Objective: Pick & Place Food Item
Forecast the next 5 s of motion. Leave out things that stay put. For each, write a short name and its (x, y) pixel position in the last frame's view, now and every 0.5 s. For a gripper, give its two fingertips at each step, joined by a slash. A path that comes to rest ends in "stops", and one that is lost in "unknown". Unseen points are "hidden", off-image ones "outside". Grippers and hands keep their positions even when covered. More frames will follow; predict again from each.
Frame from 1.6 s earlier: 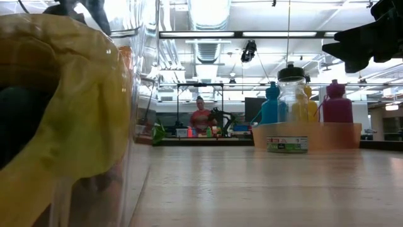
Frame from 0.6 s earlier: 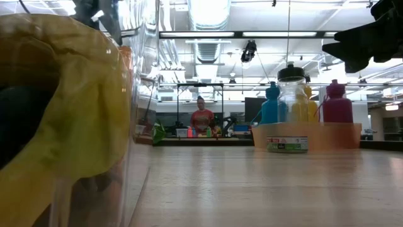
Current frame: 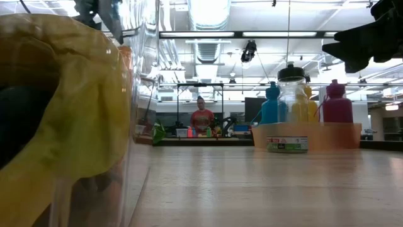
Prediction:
robot's left gripper: (114, 47)/(128, 38) (123, 60)/(140, 48) (109, 85)/(137, 75) (94, 108)/(126, 104) (97, 124)/(129, 123) (133, 128)/(160, 123) (132, 127)/(158, 122) (135, 91)/(158, 85) (134, 98)/(146, 93) (137, 116)/(147, 108) (138, 117)/(149, 111)

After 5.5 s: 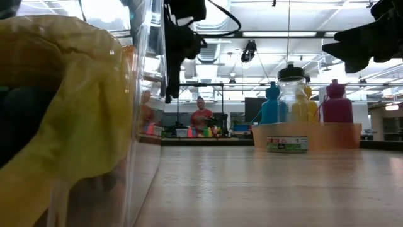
robot's left gripper: (167, 94)/(175, 88) (151, 123)/(159, 118) (130, 123)/(140, 117) (132, 120)/(144, 111) (137, 133)/(151, 123) (156, 133)/(169, 126) (166, 131)/(178, 125) (159, 108)/(170, 103) (140, 110)/(153, 109) (138, 118)/(143, 118) (143, 118)/(144, 118)

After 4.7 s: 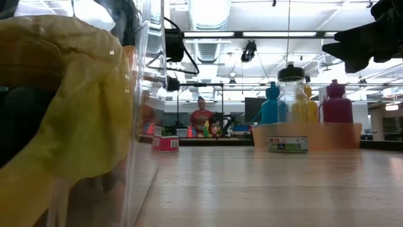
pink food can: (162, 144) (162, 144) (162, 144) (163, 144) (162, 144) (161, 144) (159, 144) (159, 144) (162, 144) (165, 144) (174, 144)
robot's left gripper: (141, 118)/(143, 118) (144, 121)/(144, 121) (145, 126)/(145, 126) (144, 128)/(145, 128) (143, 130)/(144, 130) (138, 133)/(138, 133) (136, 133)/(136, 133) (139, 133)/(139, 133) (135, 136)/(135, 136) (130, 134)/(130, 134) (155, 131)/(155, 131)

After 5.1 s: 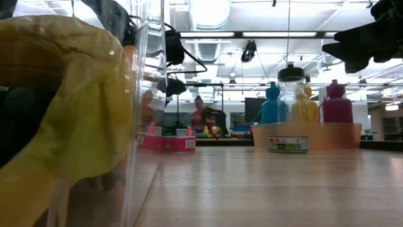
pink food can: (177, 144) (184, 144) stops
robot's left gripper: (157, 133)/(157, 133) (167, 130)/(167, 130) (164, 126)/(164, 126) (165, 131)/(165, 131) (159, 136)/(159, 136) (150, 144)/(150, 144) (165, 116)/(165, 116) (174, 99)/(174, 99) (174, 99)/(174, 99) (174, 100)/(174, 100) (178, 97)/(178, 97)

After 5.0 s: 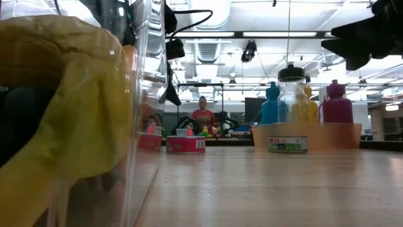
robot's left gripper: (178, 97)/(178, 97) (181, 95)/(181, 95) (185, 92)/(185, 92) (185, 92)/(185, 92) (173, 101)/(173, 101) (175, 109)/(175, 109) (174, 127)/(174, 127) (174, 129)/(174, 129) (176, 124)/(176, 124) (164, 125)/(164, 125) (159, 133)/(159, 133)
robot's right gripper: (330, 34)/(321, 44) (321, 37)/(318, 51) (305, 34)/(304, 37) (265, 64)/(265, 65) (234, 110)/(234, 110) (216, 126)/(216, 126) (216, 130)/(216, 131) (209, 146)/(209, 146) (202, 154)/(202, 154) stops

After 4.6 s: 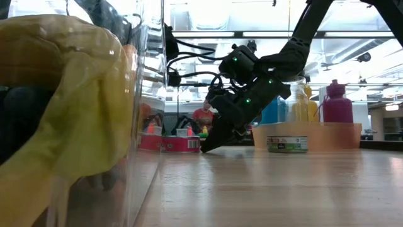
pink food can: (181, 144) (182, 144) (184, 144) (185, 144) (186, 144) (186, 144) (183, 144) (179, 141) (171, 133) (166, 131) (167, 132)
robot's right gripper: (203, 153)/(203, 153) (202, 152)/(202, 152) (204, 152)/(204, 152) (214, 148)/(214, 148) (214, 145)/(214, 145) (207, 156)/(207, 156) (201, 148)/(201, 148) (189, 136)/(189, 136) (180, 123)/(180, 123) (175, 116)/(175, 116) (169, 114)/(169, 114)

